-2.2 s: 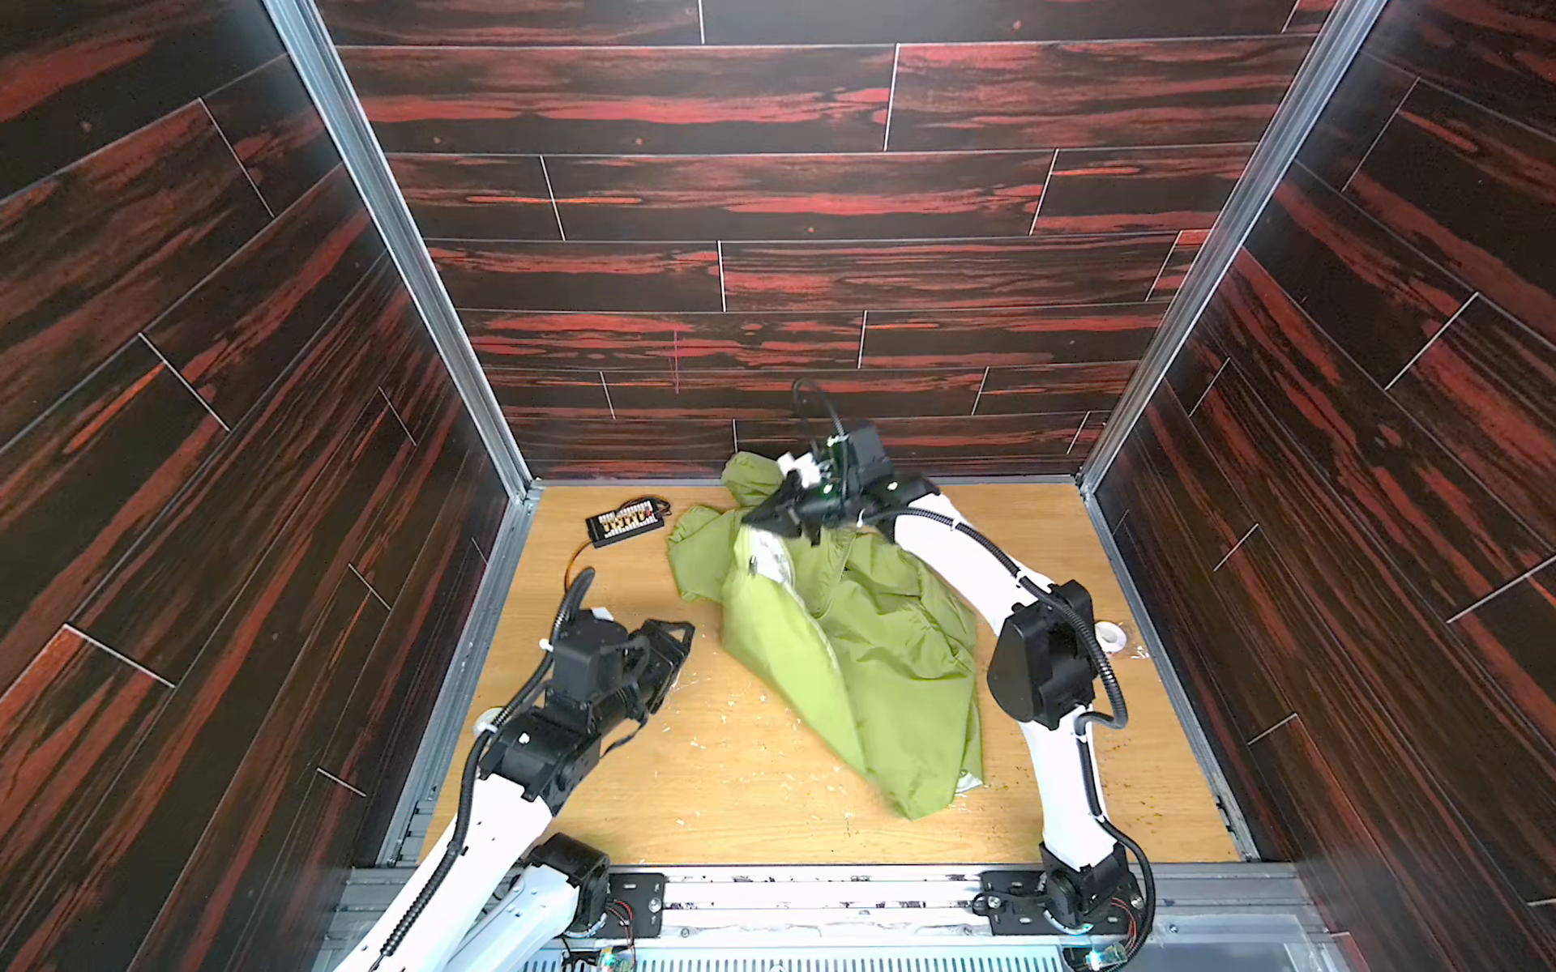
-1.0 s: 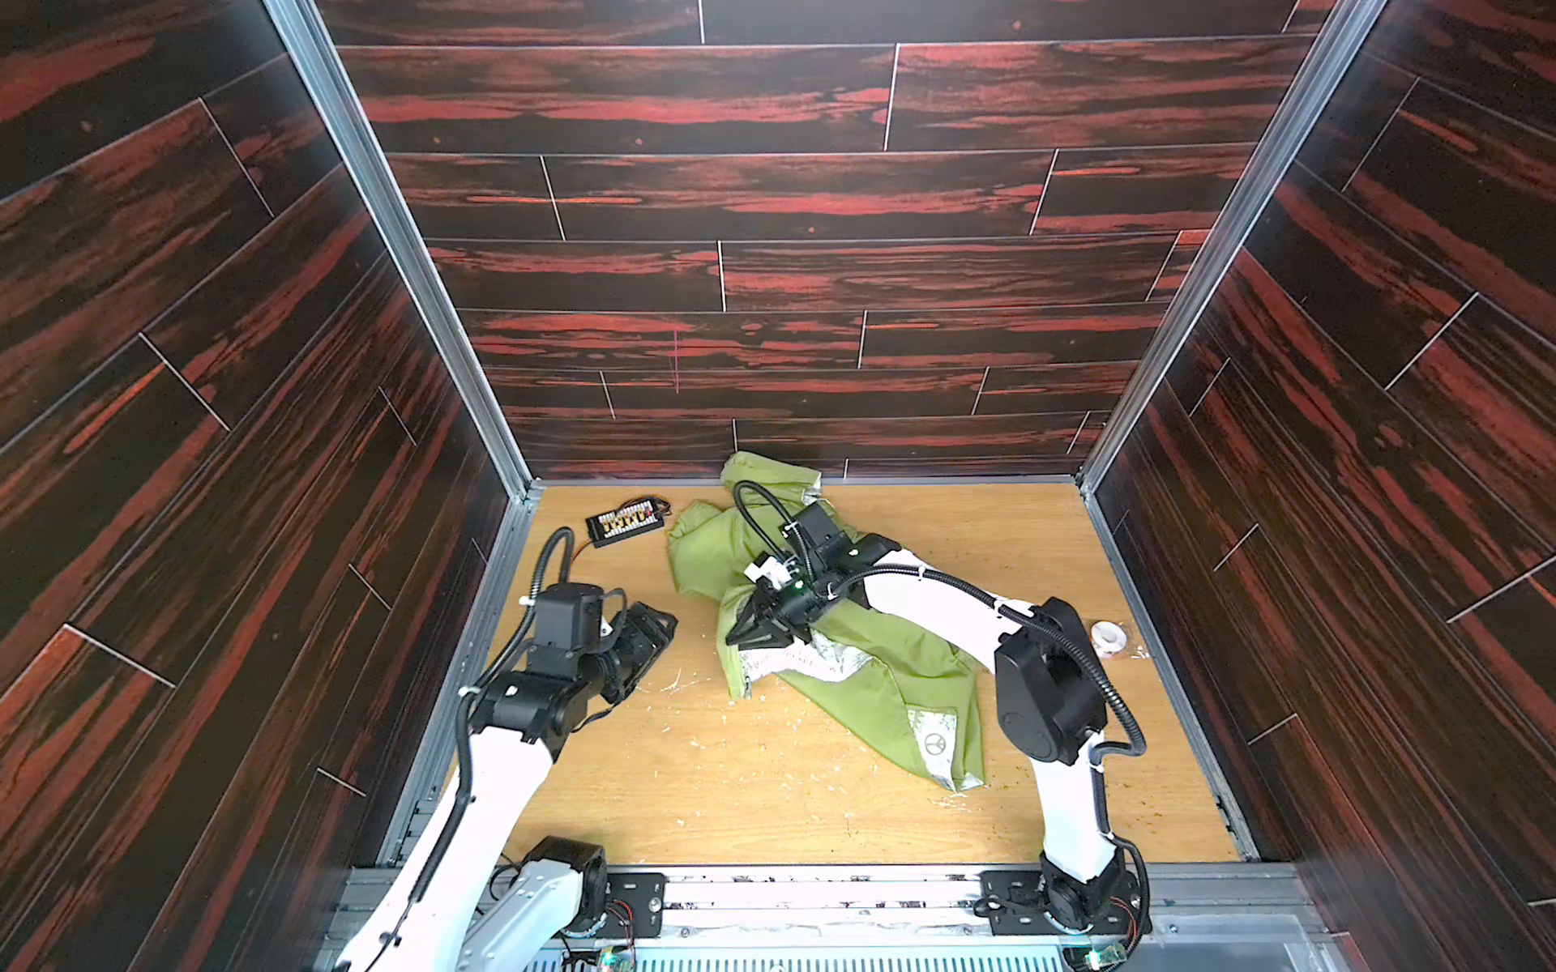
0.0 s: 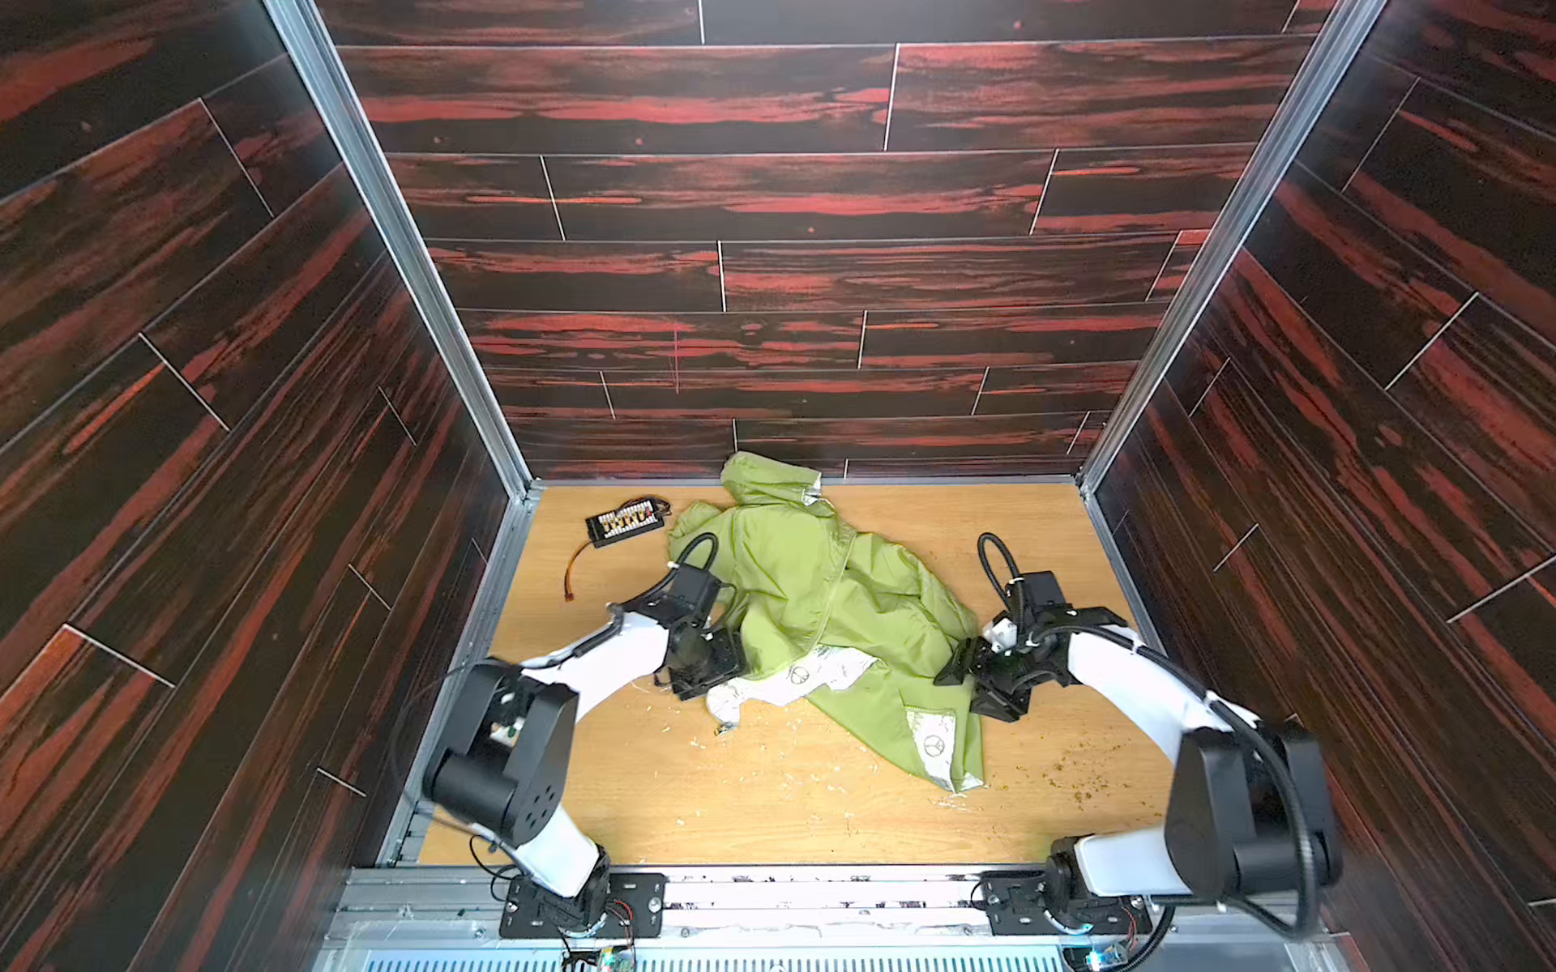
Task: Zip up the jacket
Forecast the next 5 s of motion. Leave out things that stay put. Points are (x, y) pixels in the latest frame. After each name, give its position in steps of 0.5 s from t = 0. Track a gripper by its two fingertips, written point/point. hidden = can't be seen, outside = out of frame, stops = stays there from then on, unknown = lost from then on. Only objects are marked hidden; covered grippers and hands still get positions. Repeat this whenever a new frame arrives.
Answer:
green jacket: (832, 612) (807, 595) stops
robot's left gripper: (712, 687)/(748, 671) (705, 626)/(706, 625) (690, 601)/(692, 600) (727, 607)/(729, 606) (838, 633)/(846, 628) (828, 616)/(860, 597) (760, 596)/(805, 568) (765, 662)/(800, 633) (782, 667)/(807, 640) stops
robot's right gripper: (936, 682)/(967, 707) (885, 685)/(889, 689) (859, 630)/(881, 650) (885, 618)/(932, 645) (880, 631)/(900, 644) (861, 645)/(877, 655) (847, 642)/(864, 650) (836, 653)/(855, 662) (828, 650)/(843, 658) (823, 652)/(836, 659) (819, 668)/(826, 671)

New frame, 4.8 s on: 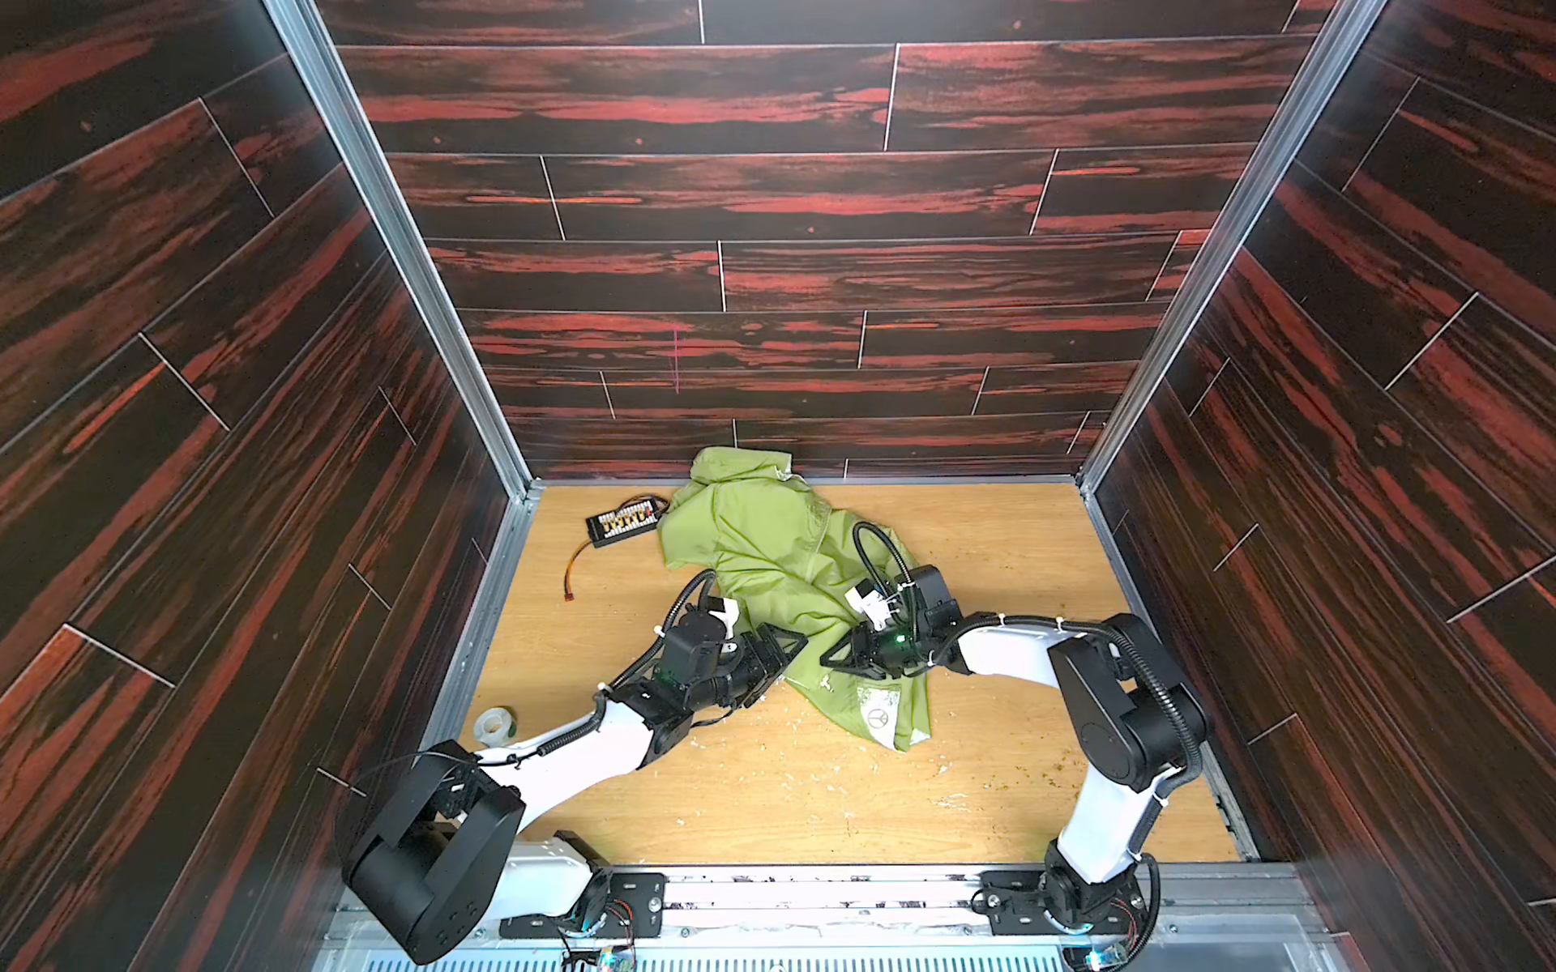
robot's left gripper: (781, 668)/(806, 641) (776, 682)/(802, 653) (779, 683)/(799, 646) (791, 658)/(802, 627) (796, 645)/(801, 628) (809, 646)/(814, 633) (819, 642)/(822, 637) (821, 654)/(828, 644) (820, 662)/(828, 650) (823, 653)/(830, 644) (829, 646)/(829, 646)
robot's right gripper: (821, 662)/(829, 666) (811, 647)/(812, 647) (801, 646)/(802, 647) (794, 637)/(795, 638) (796, 634)/(797, 635) (810, 630)/(810, 631) (815, 629)/(816, 631) (819, 630)/(820, 631) stops

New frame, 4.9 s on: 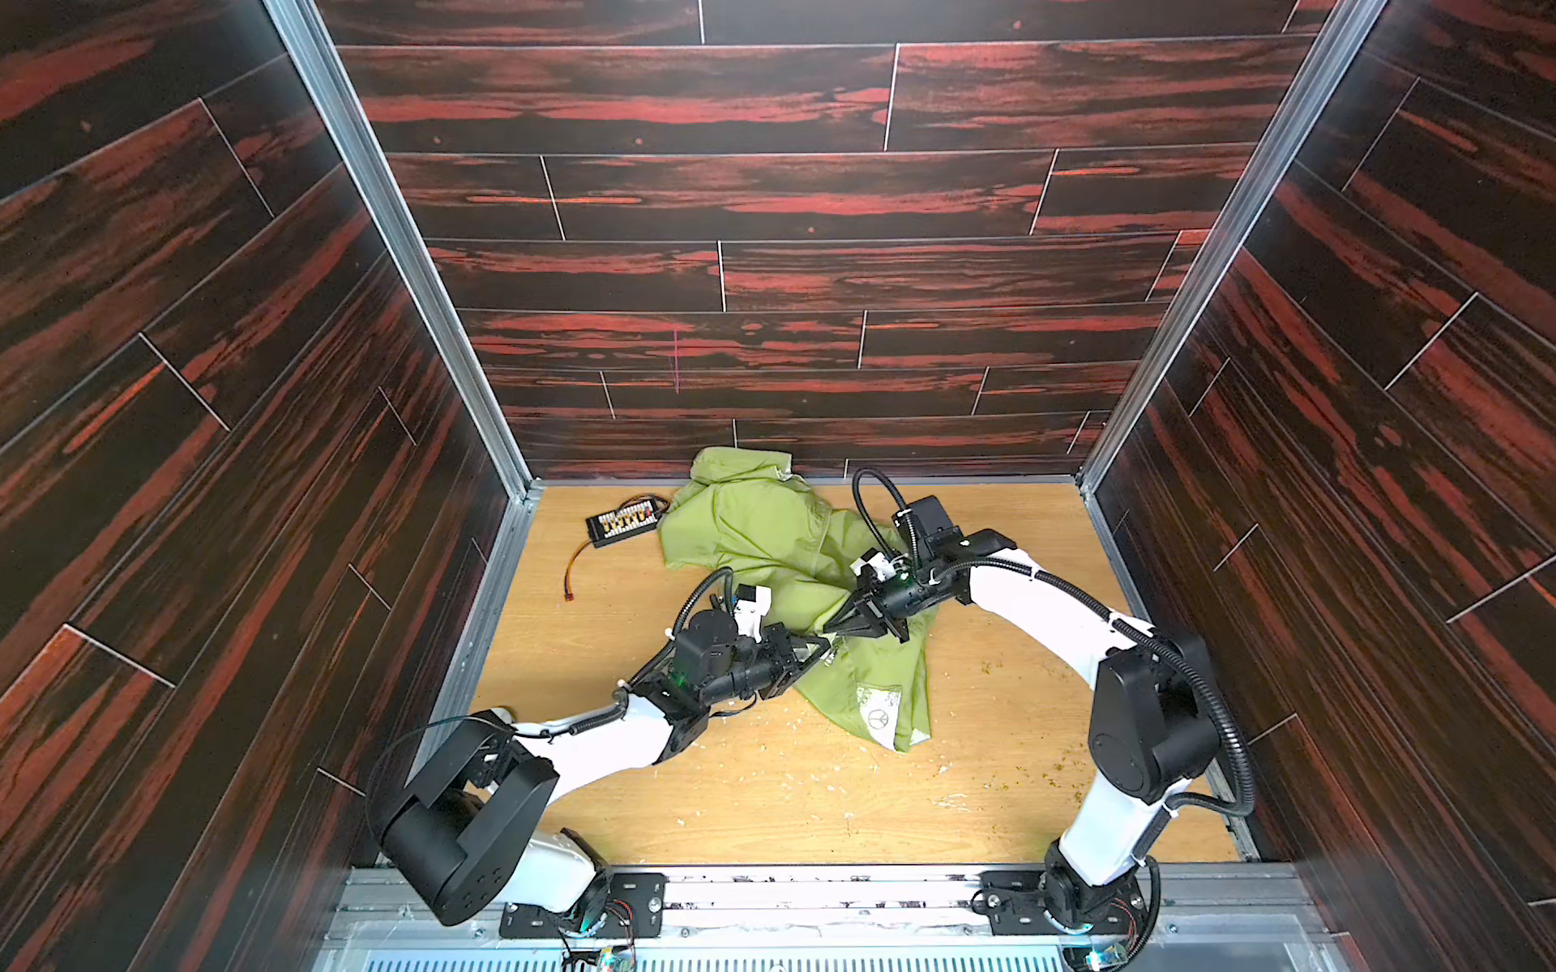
robot's left gripper: (828, 647)/(829, 646) (832, 644)/(832, 643) (802, 659)/(803, 658) (752, 668)/(753, 667) (749, 681)/(750, 680) (737, 676)/(738, 676) (744, 689)/(744, 688) (748, 690)/(749, 689) stops
robot's right gripper: (826, 629)/(827, 630) (843, 599)/(875, 628) (883, 669)/(912, 687) (888, 680)/(909, 694) (885, 697)/(888, 700) (916, 619)/(917, 619) (848, 670)/(848, 670) (833, 707)/(879, 715) (854, 689)/(902, 707) (858, 764)/(885, 785) (833, 757)/(853, 776)

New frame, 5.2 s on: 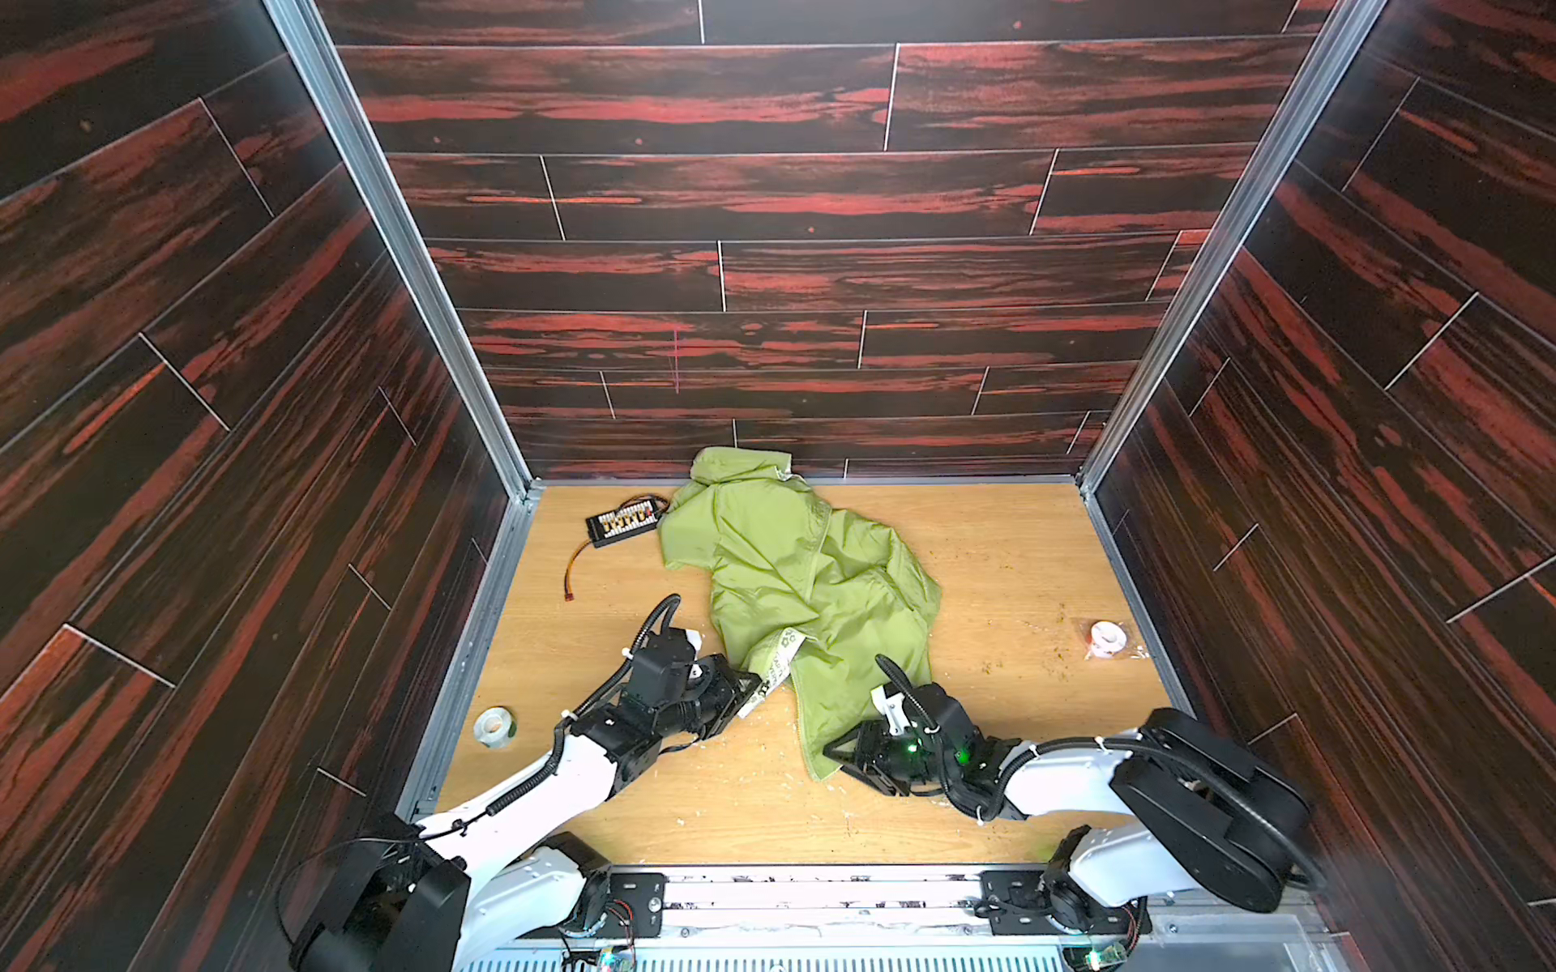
robot's left gripper: (758, 682)/(759, 681) (757, 683)/(757, 682) (753, 687)/(753, 686) (752, 688)/(753, 687) (747, 680)/(748, 679) (764, 633)/(764, 633) (767, 577)/(768, 577) (787, 529)/(787, 528) (791, 499)/(791, 498) (792, 487)/(792, 487) (794, 481)/(793, 480)
robot's right gripper: (825, 754)/(841, 769) (814, 758)/(825, 767) (808, 762)/(817, 768) (815, 770)/(815, 770) (803, 751)/(804, 751) (839, 650)/(840, 650) (851, 557)/(852, 557) (842, 514)/(843, 514) (837, 496)/(838, 496) (830, 470)/(831, 471) (819, 460)/(819, 461)

